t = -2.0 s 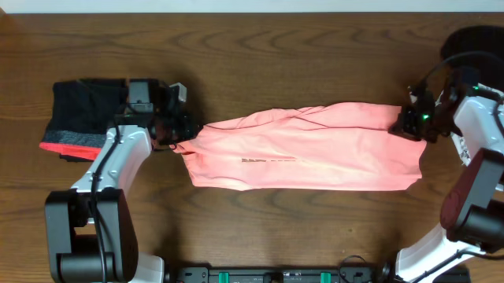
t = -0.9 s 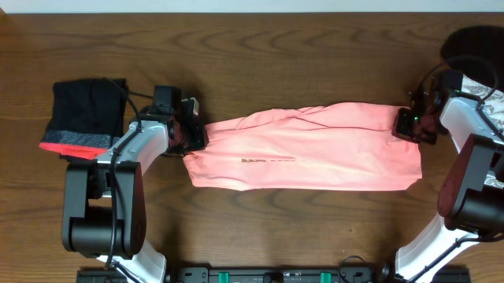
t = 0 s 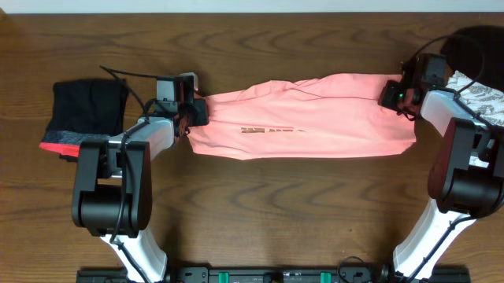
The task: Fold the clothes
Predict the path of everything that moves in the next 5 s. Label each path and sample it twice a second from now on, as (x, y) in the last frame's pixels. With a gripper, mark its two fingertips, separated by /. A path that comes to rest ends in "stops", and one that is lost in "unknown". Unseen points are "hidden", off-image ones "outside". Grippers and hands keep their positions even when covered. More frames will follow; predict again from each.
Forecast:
robot's left gripper: (198, 108)/(206, 107) (184, 100)/(204, 99) (173, 153)/(195, 150) (175, 159)/(195, 156) (178, 153)/(199, 150) (194, 152)/(213, 150) (196, 144)/(214, 142) (204, 143)/(206, 143) (204, 138)/(205, 138) (192, 125)/(193, 125) (195, 147)/(201, 146)
robot's right gripper: (385, 98)/(385, 98) (381, 102)/(393, 107) (403, 137)/(422, 146) (391, 152)/(408, 160) (387, 157)/(405, 166) (383, 151)/(400, 160) (379, 147)/(396, 156) (384, 146)/(387, 148) (386, 155)/(386, 155) (406, 141)/(406, 141) (405, 144)/(405, 144)

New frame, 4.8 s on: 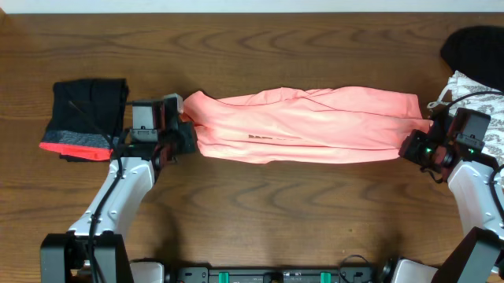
pink shirt: (309, 127) (309, 127) (309, 127) (309, 127) (309, 127) (309, 127) (310, 126) (308, 122) (307, 118) stops
robot's left gripper: (193, 131)/(194, 131) (193, 151)/(208, 146) (197, 151)/(211, 147) (200, 149)/(214, 145) (199, 152)/(213, 147) (211, 146)/(212, 145) (201, 134)/(201, 133) (190, 127)/(190, 127) (187, 116)/(188, 116) stops
robot's right gripper: (405, 143)/(405, 143) (405, 145)/(405, 145) (405, 145)/(405, 145) (405, 145)/(405, 145) (405, 145)/(405, 145) (405, 145)/(405, 145) (404, 145)/(404, 145) (404, 143)/(404, 143) (401, 138)/(401, 138) (407, 120)/(408, 121) (399, 124)/(405, 129)

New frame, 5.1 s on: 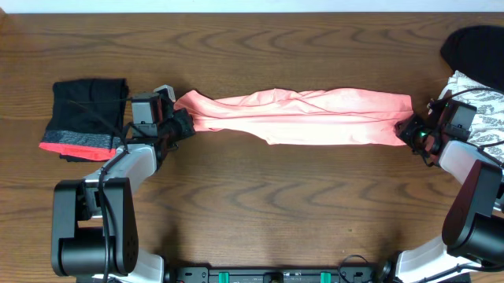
robot's left gripper: (189, 117)/(190, 116) (183, 117)/(194, 113) (195, 109)/(206, 108) (231, 132)/(239, 132) (229, 122)/(238, 122) (227, 130)/(235, 130) (227, 130)/(235, 130) (223, 129)/(239, 129) (200, 118)/(219, 117) (174, 123)/(196, 117) (169, 122)/(193, 114)
robot's right gripper: (398, 124)/(405, 130) (394, 115)/(407, 125) (401, 117)/(409, 121) (376, 135)/(383, 136) (375, 130)/(384, 132) (380, 115)/(392, 118) (388, 105)/(403, 112) (388, 107)/(409, 116) (395, 105)/(405, 109) (384, 122)/(393, 125) (384, 123)/(393, 125)

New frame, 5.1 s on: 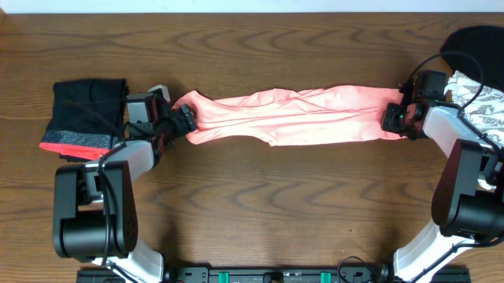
pink shirt: (304, 116) (304, 116) (291, 117) (271, 117) (261, 116) (284, 117) (288, 117) stops
robot's left gripper: (173, 119)/(196, 111) (194, 123)/(201, 121) (181, 112)/(182, 112) (142, 110)/(142, 109) (169, 91)/(169, 91) (225, 95)/(226, 95) (243, 82)/(244, 82) (271, 105)/(272, 105) (277, 98)/(278, 98) (275, 103)/(292, 101) (267, 101)/(274, 101)
robot's right gripper: (384, 123)/(393, 125) (384, 123)/(393, 125) (383, 124)/(392, 127) (396, 103)/(407, 106) (395, 107)/(406, 109) (394, 109)/(404, 112) (390, 115)/(401, 117) (390, 115)/(400, 118) (389, 116)/(400, 118) (389, 115)/(400, 118) (380, 110)/(380, 110)

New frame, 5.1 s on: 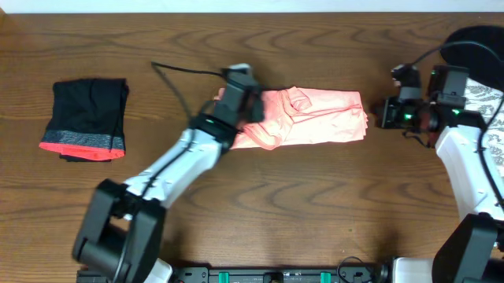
pink shirt: (290, 117) (290, 117) (290, 118) (289, 117) (288, 117) (287, 117) (287, 117) (287, 117) (287, 117) (288, 117) (304, 118)
robot's left gripper: (251, 97)/(252, 97) (220, 80)/(220, 80) (232, 97)/(233, 97) (233, 106)/(234, 106) (196, 92)/(216, 89) (190, 101)/(210, 97) (190, 102)/(209, 98) stops
robot's right gripper: (367, 106)/(367, 106) (282, 94)/(282, 94) (269, 120)/(269, 120) (280, 122)/(281, 122) (340, 83)/(358, 85) (361, 122)/(383, 127) (349, 124)/(367, 127) (343, 114)/(361, 115) (347, 113)/(361, 114) (336, 106)/(346, 106) (351, 111)/(351, 111)

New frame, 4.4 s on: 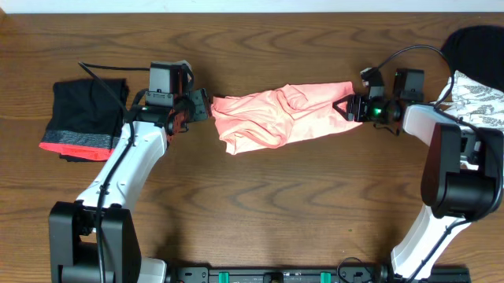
pink shirt: (285, 116) (301, 117) (317, 119) (328, 120) (316, 120) (305, 120) (294, 120) (287, 120) stops
robot's left gripper: (190, 103)/(209, 99) (190, 104)/(209, 100) (190, 105)/(209, 101) (190, 108)/(209, 104) (189, 108)/(209, 104) (189, 111)/(209, 108) (189, 112)/(209, 109) (189, 113)/(209, 109) (190, 113)/(210, 109) (250, 112)/(264, 114) (273, 139)/(286, 142)
robot's right gripper: (335, 107)/(349, 106) (344, 109)/(344, 109) (396, 111)/(396, 111) (362, 97)/(362, 97) (318, 100)/(319, 100) (293, 109)/(293, 109) (274, 115)/(276, 114) (251, 149)/(271, 129) (244, 122)/(266, 99) (321, 97)/(341, 93) (333, 109)/(346, 108)

